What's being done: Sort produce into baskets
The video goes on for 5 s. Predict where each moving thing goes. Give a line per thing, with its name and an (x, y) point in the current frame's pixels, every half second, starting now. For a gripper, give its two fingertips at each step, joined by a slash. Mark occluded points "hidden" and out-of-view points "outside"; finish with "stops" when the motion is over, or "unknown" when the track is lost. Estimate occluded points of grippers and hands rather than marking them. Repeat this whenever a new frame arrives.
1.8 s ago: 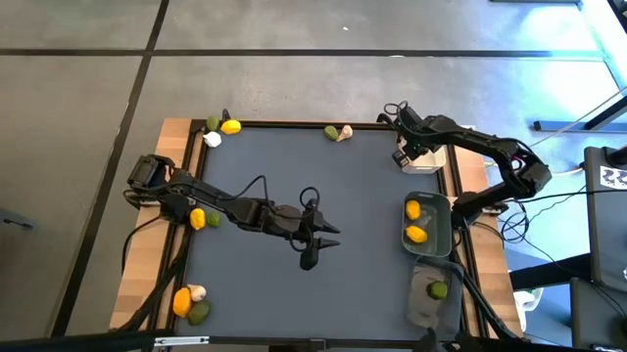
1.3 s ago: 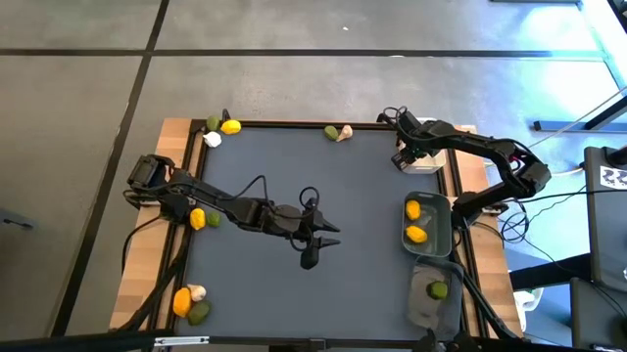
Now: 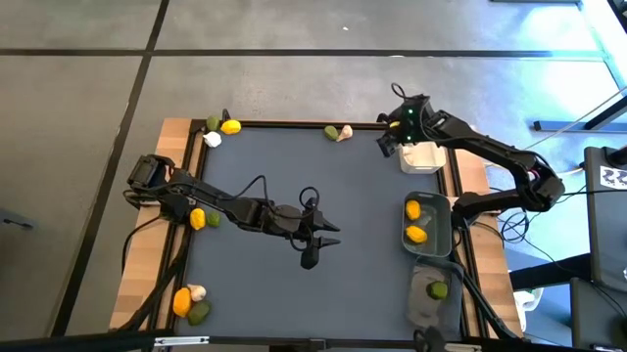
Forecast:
pinkish garlic bulb: (345, 133) (345, 133) (345, 133) hidden hidden hidden (355, 126) (386, 125) (406, 131) hidden hidden
robot's left gripper: (340, 232)/(340, 242) (340, 231)/(340, 241) (341, 223)/(342, 233) (342, 208)/(343, 218) (342, 207)/(343, 217) (341, 202)/(342, 212) (340, 193)/(341, 203) (337, 188)/(339, 198) (335, 205)/(337, 215) (332, 215)/(334, 225) (332, 215)/(334, 224)
robot's right gripper: (376, 141)/(385, 134) (357, 145)/(368, 135) (345, 138)/(357, 128) (341, 132)/(352, 122) (344, 136)/(353, 128) (345, 134)/(349, 130) (353, 125)/(357, 120) (395, 125)/(401, 119) (414, 141)/(421, 137) (413, 140)/(419, 137) (409, 146)/(415, 142)

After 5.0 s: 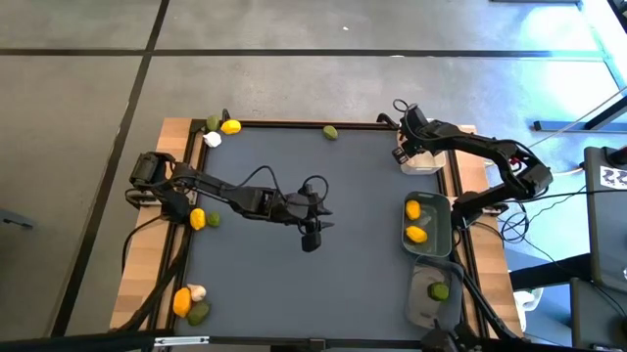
robot's left gripper: (332, 215)/(334, 224) (332, 215)/(334, 224) (332, 212)/(334, 226) (312, 211)/(314, 226) (264, 209)/(268, 223) (225, 206)/(234, 218) (211, 211)/(222, 220) (208, 215)/(218, 224) (218, 219)/(226, 225) (224, 217)/(233, 224) (236, 217)/(242, 223)
robot's right gripper: (409, 146)/(415, 142) (410, 149)/(421, 142) (405, 131)/(415, 124) (382, 159)/(386, 147) (369, 205)/(367, 192) (366, 242)/(363, 227) stops

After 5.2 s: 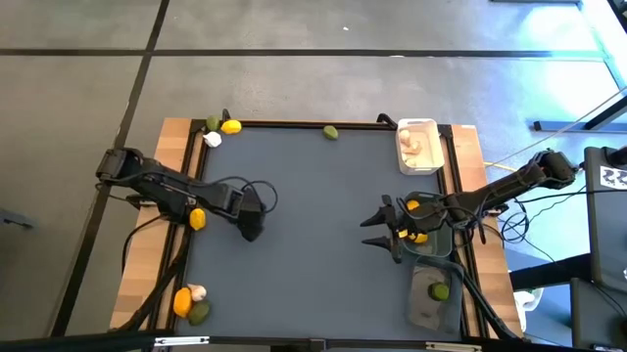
round green lime: hidden hidden (319, 221) (332, 227) (343, 233) (346, 238) (350, 247) (374, 259) (413, 277) (423, 278) (423, 276)
robot's left gripper: (242, 216)/(247, 222) (291, 220)/(293, 227) (321, 221)/(321, 231) (339, 229)/(339, 238) (351, 233)/(351, 244) (350, 239)/(349, 251) (337, 243)/(336, 258) (335, 241)/(335, 256) stops
robot's right gripper: (362, 242)/(360, 227) (358, 243)/(357, 226) (350, 244)/(347, 223) (344, 242)/(341, 221) (343, 244)/(340, 226) (343, 242)/(341, 231) (349, 257)/(345, 245) (375, 269)/(373, 257) (417, 289)/(417, 278) (427, 283)/(430, 273) (423, 278)/(427, 269)

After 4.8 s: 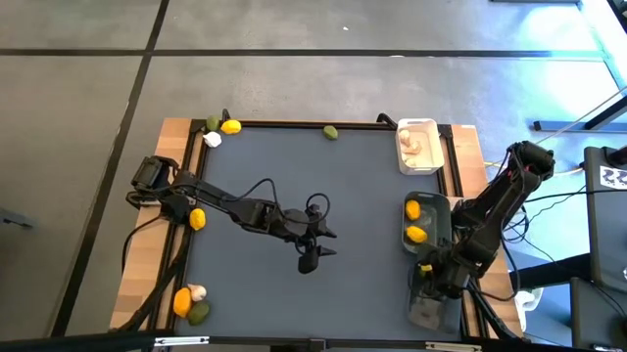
robot's left gripper: (336, 238)/(336, 253) (336, 238)/(336, 253) (336, 238)/(336, 253) (338, 224)/(340, 238) (338, 215)/(340, 229) (331, 202)/(332, 217) (322, 181)/(325, 195) (317, 173)/(320, 186) stops
robot's right gripper: (424, 280)/(428, 270) (425, 282)/(430, 268) (422, 298)/(423, 283) (396, 272)/(397, 255) (376, 228)/(382, 212) (363, 185)/(371, 172) (345, 160)/(352, 148) (337, 141)/(345, 132) (328, 132)/(335, 123) (329, 138)/(336, 130) (332, 140)/(335, 134)

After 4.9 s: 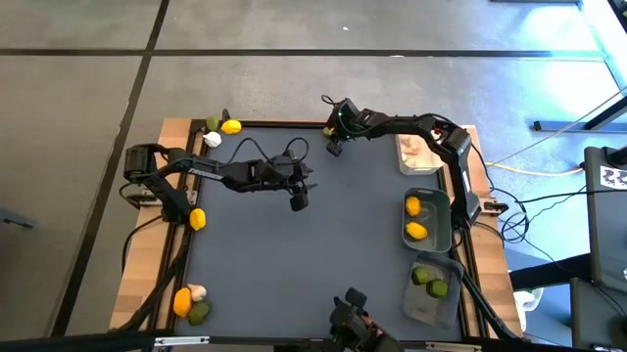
oval green fruit: (330, 132) (338, 153) (345, 173) (358, 207) (362, 235) (377, 256) (411, 273) (428, 270) stops
robot's left gripper: (313, 172)/(317, 185) (313, 173)/(316, 186) (316, 185)/(319, 198) (325, 200)/(328, 213) (336, 217)/(336, 232) (343, 225)/(343, 241) (342, 225)/(342, 240) (342, 221)/(343, 236) stops
robot's right gripper: (331, 137)/(334, 132) (329, 153)/(331, 146) (346, 177)/(347, 170) (360, 214)/(361, 206) (356, 239)/(356, 230) (380, 265)/(378, 256) (417, 290)/(418, 282) (437, 272)/(440, 265) (434, 275)/(439, 265) (434, 286)/(440, 270) (405, 278)/(408, 259)

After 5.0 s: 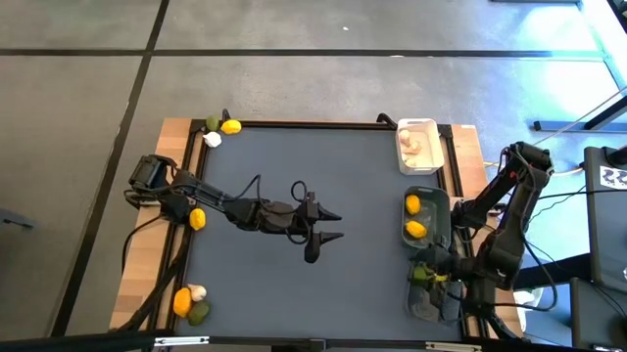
robot's left gripper: (342, 220)/(343, 235) (341, 220)/(342, 235) (334, 224)/(335, 238) (321, 220)/(323, 235) (299, 212)/(302, 226) (273, 210)/(279, 223) (241, 206)/(249, 217) (235, 202)/(247, 215) (220, 199)/(231, 213) (211, 205)/(219, 221) (204, 208)/(209, 226)
robot's right gripper: (405, 278)/(408, 259) (375, 255)/(380, 236) (357, 252)/(362, 233) stops

